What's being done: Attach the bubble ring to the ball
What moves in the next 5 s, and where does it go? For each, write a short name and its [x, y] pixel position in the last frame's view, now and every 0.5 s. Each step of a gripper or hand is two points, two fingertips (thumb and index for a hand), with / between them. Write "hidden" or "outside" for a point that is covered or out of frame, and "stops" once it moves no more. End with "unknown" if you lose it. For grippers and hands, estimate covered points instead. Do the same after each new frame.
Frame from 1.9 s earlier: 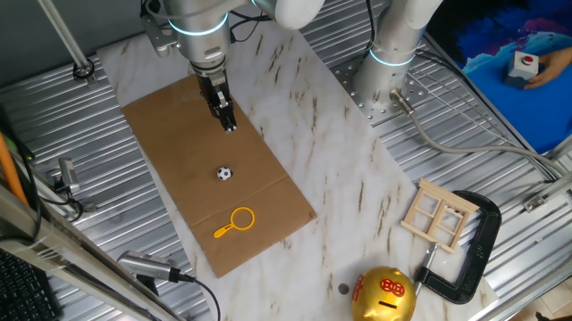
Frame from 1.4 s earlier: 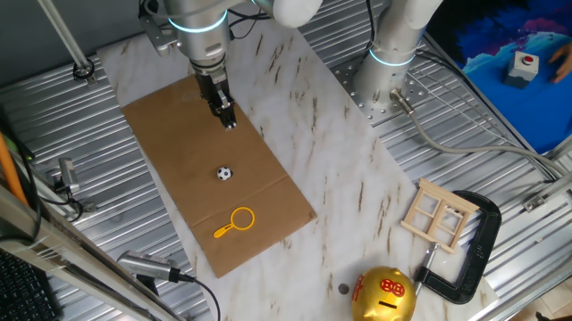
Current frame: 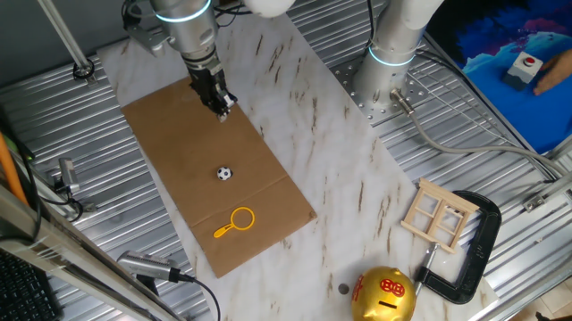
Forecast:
human hand: [542, 67]/[534, 93] [538, 64]/[529, 83] [534, 61]/[524, 73] [536, 61]/[533, 71] outside outside outside outside outside outside outside
gripper: [221, 119]/[221, 119] [217, 129]/[217, 129] [210, 162]/[210, 162] [210, 179]/[210, 179] [210, 178]/[210, 178] [210, 179]/[210, 179] [208, 206]/[204, 201] [206, 226]/[202, 220] [209, 230]/[205, 225] stops

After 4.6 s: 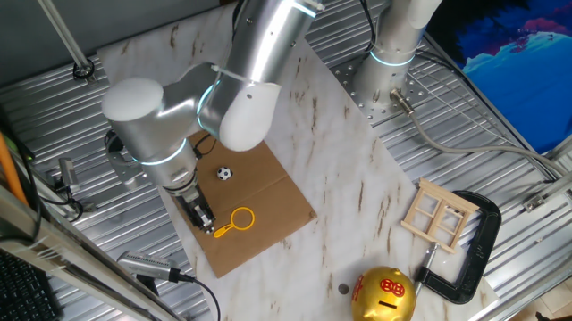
yellow bubble ring: [236, 222] [236, 222] [236, 222] [236, 222] [236, 222] [236, 222] [236, 222] [235, 222] [233, 218] [230, 210] [227, 202]
box with red button: hidden hidden hidden hidden [535, 68] [535, 73] [524, 74] [511, 75] [504, 73] [501, 70] [498, 67]
human hand: outside outside outside outside [553, 63]/[538, 80] [551, 66]/[537, 89] [539, 65]/[526, 88] [525, 63]/[514, 85] outside outside outside
gripper: [209, 231]/[205, 225] [213, 230]/[209, 225] [224, 232]/[216, 222] [228, 233]/[220, 222] [227, 234]/[219, 223] [225, 232]/[220, 226] [225, 232]/[221, 226] [225, 232]/[221, 227] [224, 232]/[221, 228] [222, 228]/[219, 225] [217, 215]/[214, 212]

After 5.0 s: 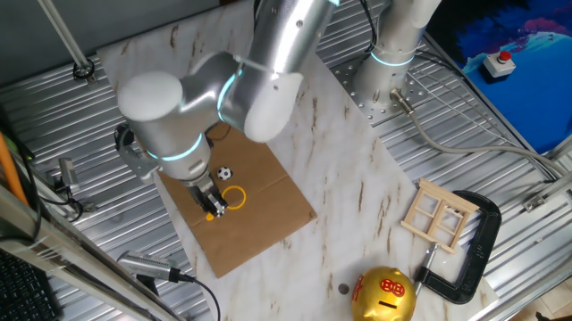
yellow bubble ring: [227, 202] [227, 201] [228, 200] [228, 191] [227, 177] [225, 174] [222, 174] [220, 175] stops
gripper: [217, 212]/[214, 209] [218, 211]/[215, 208] [218, 211]/[214, 208] [217, 203]/[214, 200] [217, 185]/[214, 182] [214, 185]/[211, 183] [213, 185]/[210, 183] stops

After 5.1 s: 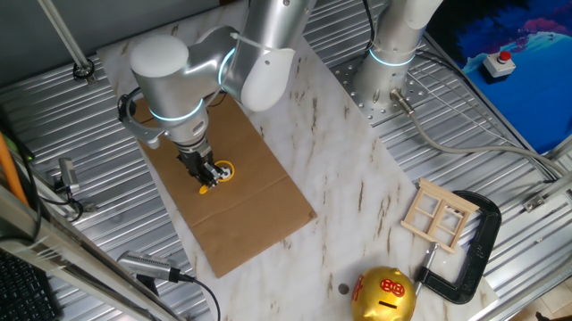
gripper: [209, 187]/[206, 185] [210, 188]/[206, 186] [210, 189]/[207, 187] [211, 190]/[208, 188] [211, 190]/[208, 188] [211, 190]/[208, 188] [212, 191]/[207, 187] [217, 185]/[211, 182] [220, 186]/[220, 186] [219, 185]/[219, 185] [205, 164]/[205, 164]

